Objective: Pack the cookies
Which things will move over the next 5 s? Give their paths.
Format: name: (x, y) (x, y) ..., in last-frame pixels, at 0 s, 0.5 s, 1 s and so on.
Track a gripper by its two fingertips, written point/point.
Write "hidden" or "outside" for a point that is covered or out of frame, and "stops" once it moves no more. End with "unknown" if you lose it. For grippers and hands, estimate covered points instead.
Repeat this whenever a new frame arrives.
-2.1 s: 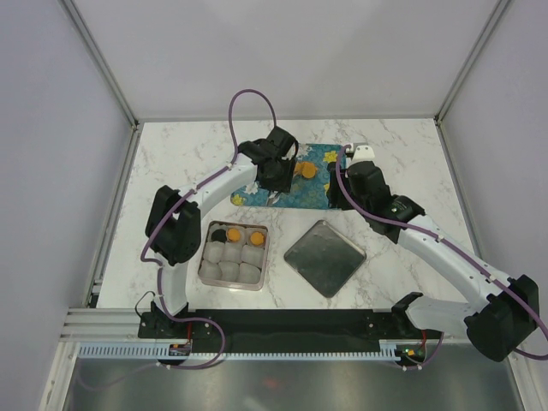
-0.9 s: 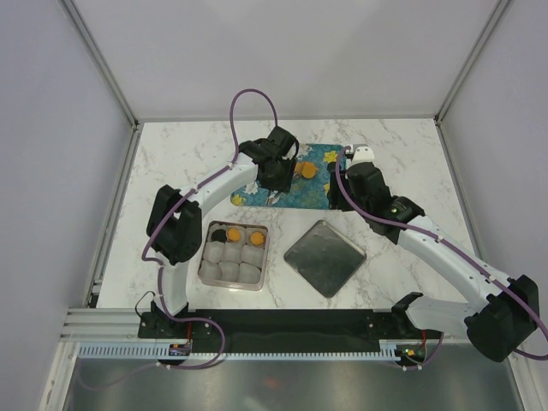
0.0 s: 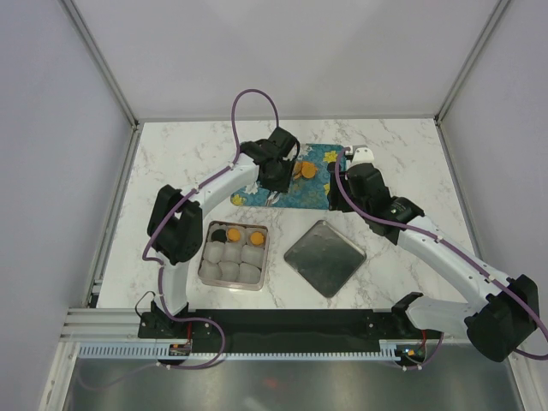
metal tongs: (283, 185) (278, 188) (271, 194) (250, 217) (231, 250) (228, 263) (226, 270) stops
round orange cookie: (296, 169) (292, 169) (287, 174) (269, 193) (254, 225) (252, 239) (250, 248) (250, 252) (251, 253) stops
robot's left gripper: (275, 190)/(285, 192) (272, 189)/(282, 191) (263, 202)/(273, 204) (245, 224)/(254, 226) (227, 257)/(236, 259) (222, 275)/(232, 275) (220, 280)/(230, 281) (218, 283)/(228, 284) (219, 283)/(229, 284) (221, 282)/(232, 283) (222, 281)/(235, 282)
robot's right gripper: (329, 195)/(346, 193) (329, 195)/(346, 194) (328, 196)/(345, 194) (322, 199)/(339, 197) (318, 198)/(334, 196) stops

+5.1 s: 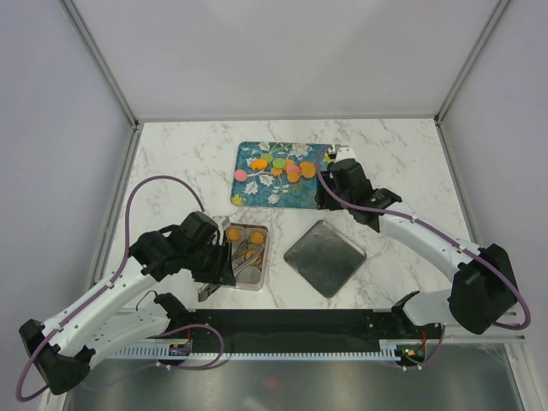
metal tongs: (229, 271) (233, 255) (263, 205) (284, 190) (285, 191) (285, 192) (284, 194) (283, 194) (281, 192) (267, 200) (236, 231)
round orange cookie: (293, 176) (293, 176) (293, 176) (293, 176) hidden hidden hidden hidden hidden (282, 177) (257, 203)
robot's left gripper: (222, 281)/(235, 282) (222, 266)/(234, 267) (262, 209)/(276, 210) (276, 197)/(290, 199) (277, 199)/(291, 201) (277, 199)/(290, 202) (276, 201)/(289, 203) (277, 202)/(287, 204) (275, 198)/(285, 200) (261, 208)/(270, 211) (228, 244)/(238, 245)
robot's right gripper: (317, 197)/(333, 195) (317, 198)/(332, 196) (321, 193)/(339, 192) (327, 195)/(348, 193) (327, 195)/(349, 193) (327, 195)/(349, 193) (327, 195)/(349, 193) (327, 195)/(349, 193) (328, 194)/(349, 192) (324, 195)/(345, 193) (314, 193)/(334, 191)

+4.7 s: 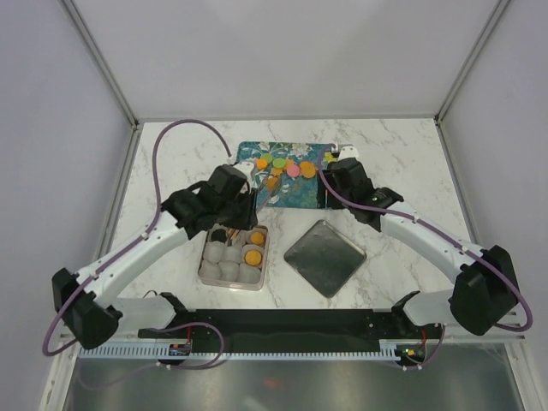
metal tongs: (253, 209) (220, 251) (210, 269) (209, 274) (209, 277) (210, 277) (214, 263) (258, 214) (286, 190) (295, 185) (296, 186)
round orange cookie: (272, 182) (243, 222) (230, 242) (230, 249) (230, 253) stops
robot's left gripper: (247, 220)/(256, 222) (215, 260)/(225, 261) (205, 279)/(214, 279) (205, 284)/(215, 284) (205, 286)/(216, 286) (205, 285)/(217, 286) (206, 279)/(219, 280) (247, 223)/(262, 225) (285, 189)/(300, 192) (287, 194)/(301, 197) (287, 195)/(300, 198)
robot's right gripper: (319, 196)/(339, 194) (311, 192)/(331, 190) (310, 192)/(330, 189) (310, 191)/(329, 189) (310, 191)/(329, 189) (310, 192)/(330, 190) (310, 192)/(330, 190) (317, 185)/(338, 183) (332, 187)/(355, 186) stops

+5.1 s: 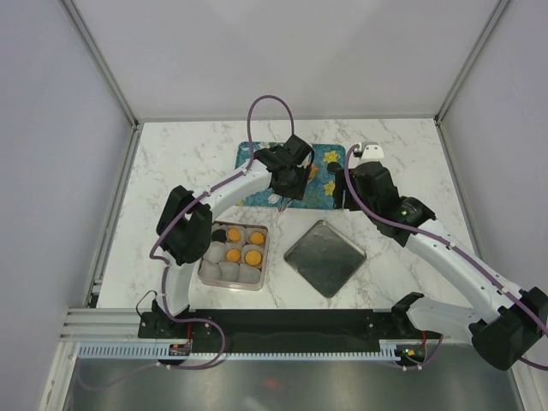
metal tongs: (296, 187) (296, 187) (294, 187) (281, 195) (247, 220) (215, 251) (201, 269) (199, 274) stops
round orange cookie: (308, 171) (309, 171) (308, 170) (299, 172) (267, 191) (234, 221) (217, 238) (214, 244) (214, 246) stops
robot's left gripper: (288, 196)/(300, 199) (289, 196)/(299, 199) (289, 194)/(298, 197) (274, 202)/(283, 205) (243, 226)/(253, 228) (208, 262)/(219, 262) (195, 279)/(207, 278) (194, 284)/(205, 283) stops
robot's right gripper: (335, 192)/(357, 191) (335, 194)/(357, 192) (335, 193)/(357, 192) (329, 193)/(350, 191) (311, 187)/(331, 185) (303, 185)/(323, 183) stops

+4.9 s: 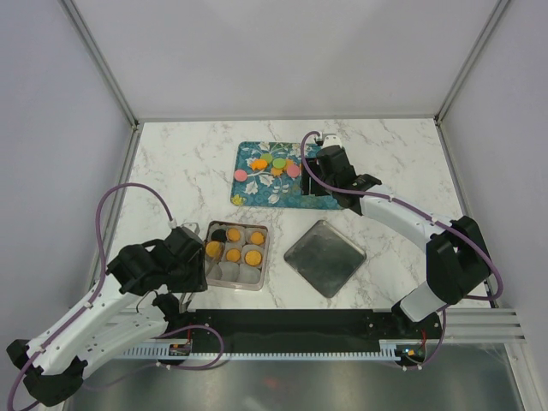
metal tongs: (199, 277) (199, 276) (200, 262) (205, 207) (199, 183) (193, 176) (193, 180) stops
robot's left gripper: (192, 287)/(206, 286) (192, 287)/(206, 286) (194, 281)/(207, 281) (201, 225)/(220, 223) (192, 185)/(207, 180) (184, 187)/(199, 181) (187, 193)/(203, 186) (187, 194)/(206, 187) (176, 161)/(197, 151) (216, 215)/(239, 217) (224, 226)/(244, 229)
robot's right gripper: (302, 184)/(321, 182) (302, 184)/(322, 182) (302, 184)/(322, 182) (302, 184)/(322, 182) (304, 186)/(323, 184) (304, 187)/(323, 185) (303, 187)/(323, 185) (305, 193)/(324, 191) (319, 194)/(340, 195) (347, 239)/(365, 247) (355, 251)/(368, 260)

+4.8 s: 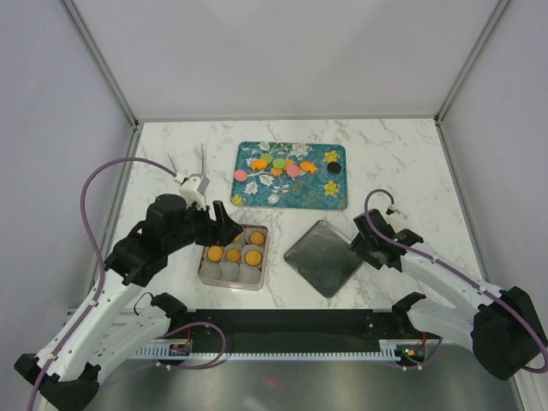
square metal tin lid: (325, 259) (324, 259) (321, 257) (317, 239) (308, 236) (300, 236) (293, 230) (289, 224) stops
robot's left gripper: (221, 225)/(242, 227) (228, 227)/(247, 230) (235, 232)/(253, 234) (254, 237)/(270, 239) (263, 231)/(279, 234) (274, 229)/(283, 231) (280, 231)/(282, 231) (272, 217)/(274, 216) (272, 223)/(274, 222) stops
robot's right gripper: (353, 248)/(367, 258) (357, 255)/(368, 264) (361, 257)/(361, 257) (359, 230)/(359, 230) (348, 223)/(348, 223) (337, 221)/(337, 221) (328, 217)/(339, 220) (289, 232)/(306, 224) (265, 266)/(279, 250) (271, 260)/(282, 244) (279, 248)/(286, 237)

